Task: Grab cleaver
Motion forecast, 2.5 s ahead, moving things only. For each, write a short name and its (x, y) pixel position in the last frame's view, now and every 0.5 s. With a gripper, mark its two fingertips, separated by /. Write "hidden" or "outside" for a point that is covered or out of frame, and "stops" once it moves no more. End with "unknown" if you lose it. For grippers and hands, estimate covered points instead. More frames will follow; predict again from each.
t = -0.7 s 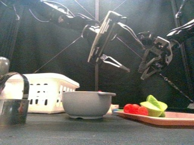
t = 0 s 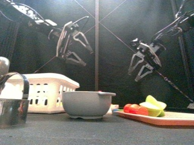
left gripper: (92, 53)/(85, 65) (84, 71)/(78, 76) (86, 67)/(83, 74) (85, 59)/(83, 68) (83, 62)/(81, 71) (75, 57)/(73, 66)
right gripper: (129, 74)/(136, 81) (141, 89)/(150, 90) (148, 98)/(157, 98) (150, 107)/(160, 108) (152, 110)/(161, 111) (154, 110)/(159, 111)

